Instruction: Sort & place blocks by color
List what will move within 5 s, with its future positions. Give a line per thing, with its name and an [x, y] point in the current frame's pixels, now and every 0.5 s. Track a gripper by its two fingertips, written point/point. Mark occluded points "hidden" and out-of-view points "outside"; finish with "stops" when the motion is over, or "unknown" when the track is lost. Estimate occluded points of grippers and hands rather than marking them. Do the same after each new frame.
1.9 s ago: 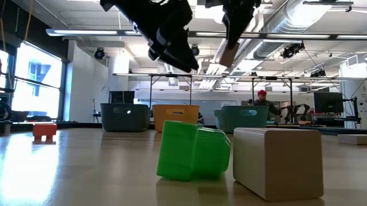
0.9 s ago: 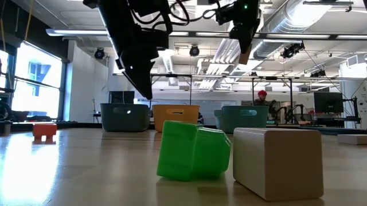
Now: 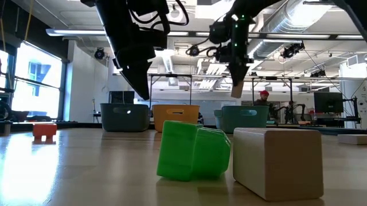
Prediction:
flat wooden block: [237, 89] [237, 104] hidden hidden hidden hidden hidden hidden hidden hidden hidden
robot's left gripper: [144, 96]/[147, 98] [143, 96]/[146, 99] [140, 97]/[142, 100] [140, 97]/[142, 100] [140, 98]/[142, 100] [138, 98]/[140, 101] [137, 98]/[138, 100] [136, 98]/[136, 100] stops
robot's right gripper: [235, 86]/[238, 86] [235, 102]/[237, 102] [240, 111]/[243, 111] [245, 103]/[249, 103] [236, 80]/[239, 82] [232, 62]/[234, 66] [236, 58]/[238, 61] [244, 52]/[243, 53] [257, 49]/[253, 50] [303, 53]/[299, 59] [357, 34]/[340, 49]

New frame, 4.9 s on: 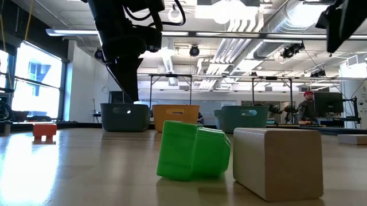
green plastic block: hidden hidden hidden hidden hidden hidden hidden hidden [252, 70] [214, 56] [197, 43]
robot's left gripper: [134, 99]/[136, 100] [132, 100]/[136, 100] [131, 100]/[136, 100] [130, 101]/[135, 100] [130, 101]/[135, 100] [130, 101]/[135, 100] [131, 101]/[135, 100] [140, 93]/[142, 97] [131, 86]/[130, 89] [111, 69]/[111, 69] [90, 67]/[92, 66]
robot's right gripper: [344, 39]/[331, 52] outside outside outside outside outside outside [336, 112]/[316, 106] [253, 80]/[251, 77] [215, 65]/[216, 63] [196, 50]/[199, 51]

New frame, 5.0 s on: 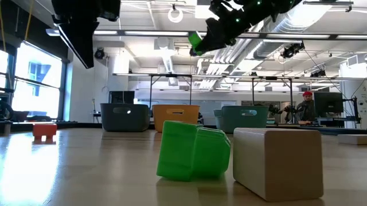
green plastic block: [197, 43] [188, 56] [184, 76] [182, 86] [183, 87] [184, 89] [183, 89] hidden hidden hidden hidden
robot's left gripper: [90, 67]/[92, 66] [80, 67]/[82, 65] [66, 72]/[68, 69] [44, 88]/[47, 89] [36, 106]/[38, 107] [48, 107]/[51, 109] [48, 107]/[51, 109] [49, 107]/[52, 109] [50, 110]/[54, 112] [42, 121]/[45, 126] [44, 124]/[47, 128]
robot's right gripper: [196, 50]/[199, 51] [186, 61]/[190, 62] [182, 88]/[185, 88] [180, 91]/[184, 91] [182, 92]/[186, 94] [183, 95]/[187, 96] stops

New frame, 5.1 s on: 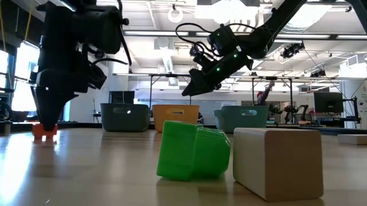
red toy brick: [45, 131] [44, 131] [65, 119] [110, 85] hidden hidden hidden hidden hidden hidden hidden
robot's left gripper: [46, 125]/[49, 129] [43, 132]/[44, 136] [66, 118]/[67, 120] [113, 86]/[115, 86] [128, 83]/[131, 83] [123, 99]/[126, 99] [124, 109]/[128, 109] [122, 114]/[128, 114] [125, 103]/[131, 102] [133, 89]/[137, 88] [133, 88]/[137, 88]
robot's right gripper: [183, 94]/[189, 95] [183, 94]/[189, 94] [185, 79]/[190, 80] [195, 81]/[199, 84] [214, 93]/[221, 99] [260, 106]/[266, 110] [336, 108]/[321, 106] [348, 106]/[322, 104] [350, 106]/[324, 104] outside/[340, 124] outside/[357, 141]

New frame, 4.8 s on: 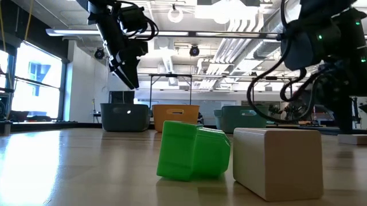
flat wooden block: [353, 139] [341, 137] [311, 124] [253, 94] [229, 88] [231, 96] hidden hidden hidden hidden hidden
robot's left gripper: [133, 88]/[137, 88] [133, 88]/[137, 87] [134, 87]/[135, 86] [135, 84]/[135, 81] [134, 80]/[132, 76] [132, 76]/[127, 71] [132, 76]/[125, 71] [116, 73]/[102, 69] [72, 68]/[48, 59] outside outside
robot's right gripper: outside/[351, 136] outside/[366, 144] [299, 129]/[295, 127] [241, 102]/[242, 100] [230, 86]/[232, 84] [234, 111]/[236, 110] [233, 116]/[239, 114] [229, 105]/[236, 104] [221, 94]/[229, 94] [219, 91]/[227, 92] [219, 89]/[226, 90]

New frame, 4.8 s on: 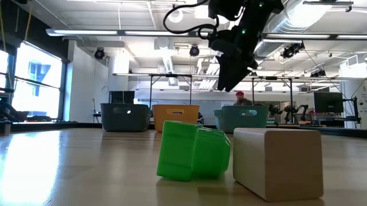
green plastic block: hidden hidden hidden hidden hidden hidden [70, 77] [115, 81] [155, 86] [166, 83] [170, 85]
robot's left gripper: outside outside outside outside outside outside [50, 88]/[54, 86] [112, 83]/[118, 84] [151, 89]/[156, 89] [166, 85]/[171, 84] [167, 87]/[171, 85]
robot's right gripper: [219, 90]/[226, 91] [220, 88]/[226, 89] [219, 86]/[224, 88] [219, 85]/[224, 87] [219, 85]/[224, 87] [219, 85]/[224, 87] [223, 81]/[226, 85] [220, 80]/[223, 82] [216, 81]/[220, 83] [207, 77]/[212, 79] [191, 65]/[195, 69]

